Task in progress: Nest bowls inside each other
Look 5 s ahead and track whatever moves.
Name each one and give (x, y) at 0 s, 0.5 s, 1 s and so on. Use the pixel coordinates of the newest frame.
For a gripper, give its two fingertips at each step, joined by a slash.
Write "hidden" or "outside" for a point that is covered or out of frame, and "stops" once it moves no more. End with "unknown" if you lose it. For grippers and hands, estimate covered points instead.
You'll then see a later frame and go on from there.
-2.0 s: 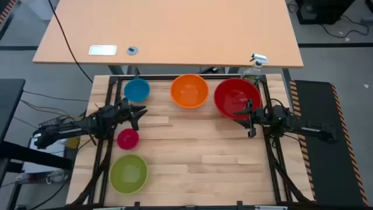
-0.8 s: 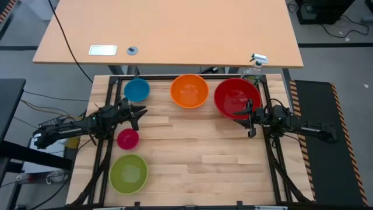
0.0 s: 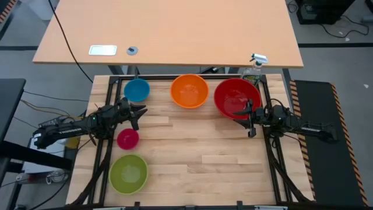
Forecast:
orange bowl: (189, 91) (189, 91) (189, 91) (189, 91) (189, 91) (189, 91) (189, 91) (189, 91) (188, 87) (216, 77) (234, 88)
robot's left gripper: (146, 107)/(147, 109) (136, 94)/(136, 97) (119, 84)/(117, 86) (136, 81)/(137, 81) (141, 78)/(142, 79) (144, 84)/(145, 86) (143, 89)/(148, 94) (143, 88)/(148, 94) (143, 86)/(148, 92) (142, 86)/(148, 92) (146, 90)/(150, 96)
robot's right gripper: (233, 119)/(233, 114) (233, 117)/(233, 111) (243, 91)/(243, 87) (212, 73)/(215, 70) (189, 77)/(190, 72) (189, 107)/(188, 99) (191, 112)/(190, 102) (190, 112)/(190, 108) (189, 111)/(188, 110) (211, 98)/(211, 97) (230, 108)/(230, 107)

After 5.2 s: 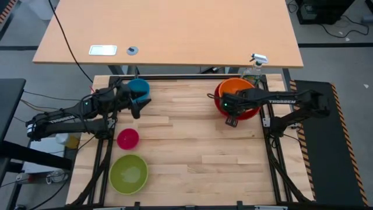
green bowl: (128, 174) (128, 174) (128, 174) (128, 174) (128, 174) (128, 174) (134, 176) (163, 160) (183, 140) (190, 123) (197, 114)
robot's left gripper: (147, 93)/(151, 100) (148, 96)/(151, 102) (149, 100)/(151, 107) (154, 108)/(156, 115) (151, 127)/(150, 136) (138, 152)/(134, 161) (139, 157)/(137, 162) (159, 149)/(160, 150) (172, 134)/(172, 135) (179, 118)/(179, 118) (181, 110)/(181, 110)
robot's right gripper: (230, 113)/(230, 112) (228, 118)/(230, 114) (228, 108)/(231, 102) (223, 97)/(226, 91) (212, 98)/(214, 92) (212, 98)/(214, 92) (211, 102)/(213, 95) (220, 108)/(222, 102) (207, 113)/(210, 108) (206, 108)/(210, 103) (204, 106)/(208, 101)

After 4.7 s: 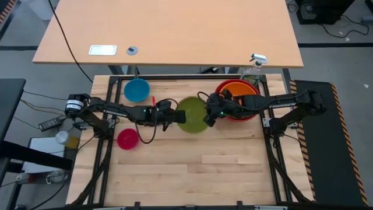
green bowl: (194, 115) (199, 114) (204, 113) (210, 113) (227, 107) (241, 102) (239, 103) stops
blue bowl: (136, 90) (136, 90) (136, 90) (136, 90) (136, 90) (136, 90) (136, 90) (136, 90) (136, 90) (151, 92) (175, 95)
robot's left gripper: (181, 114)/(181, 114) (181, 110)/(181, 110) (181, 111)/(185, 110) (179, 106)/(187, 106) (165, 107)/(171, 111) (147, 104)/(153, 109) (141, 98)/(147, 105) (142, 98)/(146, 105) (138, 96)/(141, 104) (138, 100)/(139, 102) (176, 100)/(176, 100)
robot's right gripper: (205, 107)/(208, 102) (205, 104)/(208, 100) (204, 102)/(205, 101) (219, 99)/(219, 98) (253, 90)/(255, 90) (251, 98)/(254, 97) (255, 98)/(262, 95) (249, 98)/(256, 96) (242, 95)/(249, 92) (237, 97)/(244, 94) (236, 96)/(242, 95)

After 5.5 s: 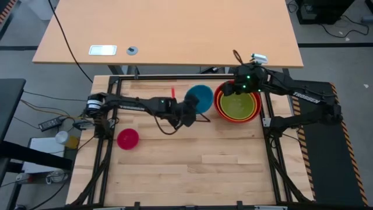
blue bowl: (199, 99) (196, 97) (198, 96) (201, 98) (212, 98) (230, 97) (239, 103) stops
small pink bowl: (128, 139) (128, 139) (128, 139) (128, 139) (128, 139) (128, 139) (128, 139) (128, 139) (130, 138) (146, 128) (180, 95)
robot's left gripper: (190, 108)/(190, 108) (187, 104)/(187, 104) (190, 102)/(190, 103) (194, 102)/(192, 106) (197, 99)/(194, 109) (179, 101)/(179, 114) (160, 118)/(157, 130) (141, 125)/(137, 136) (132, 126)/(129, 134) (143, 122)/(143, 122) (172, 90)/(173, 90)
robot's right gripper: (219, 88)/(224, 88) (207, 95)/(212, 93) (205, 94)/(209, 92) (207, 93)/(208, 93) (216, 92)/(217, 91) (243, 90)/(244, 89) (246, 100)/(247, 99) (249, 91)/(255, 88) (243, 79)/(250, 75) (230, 87)/(236, 82) (212, 87)/(218, 83)

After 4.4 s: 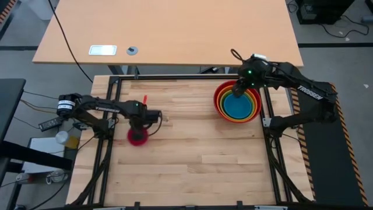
small pink bowl: (138, 135) (179, 97) (185, 87) (190, 80) (191, 80) (191, 80) (192, 81) (194, 85) (196, 86) (209, 89) (226, 96)
robot's left gripper: (137, 126)/(137, 126) (171, 95)/(171, 95) (180, 85)/(180, 85) (182, 80)/(182, 80) (183, 82)/(183, 82) (183, 83)/(184, 82) (184, 83)/(185, 83) (183, 82)/(188, 83) (182, 83)/(188, 83) (184, 83)/(191, 85) (177, 86)/(185, 89)
robot's right gripper: (234, 86)/(240, 81) (214, 87)/(220, 83) (200, 88)/(206, 81) (198, 84)/(204, 77) (197, 79)/(201, 75) (197, 79)/(201, 75) (199, 77)/(201, 76) (199, 78)/(200, 77) (202, 78)/(203, 77) (214, 79)/(215, 79) (237, 88)/(238, 88)

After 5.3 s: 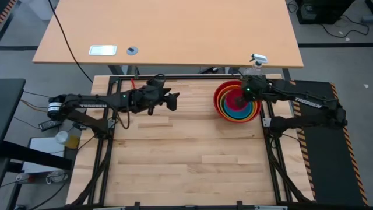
small pink bowl: (237, 100) (239, 108) stops
robot's left gripper: (172, 88)/(180, 93) (164, 89)/(171, 93) (161, 89)/(167, 93) (162, 90)/(168, 94) (157, 93)/(162, 98) (155, 90)/(159, 95) (155, 90)/(159, 95) (146, 88)/(149, 93) (142, 96)/(143, 98) (142, 101)/(143, 103) (143, 105)/(144, 105)
robot's right gripper: (243, 94)/(243, 93) (245, 106)/(246, 105) (245, 105)/(246, 105) (243, 103)/(247, 102) (249, 99)/(254, 98) (247, 103)/(252, 102) (251, 98)/(256, 95) (247, 85)/(251, 84) (255, 85)/(257, 83) (255, 90)/(256, 89) (244, 91)/(244, 91)

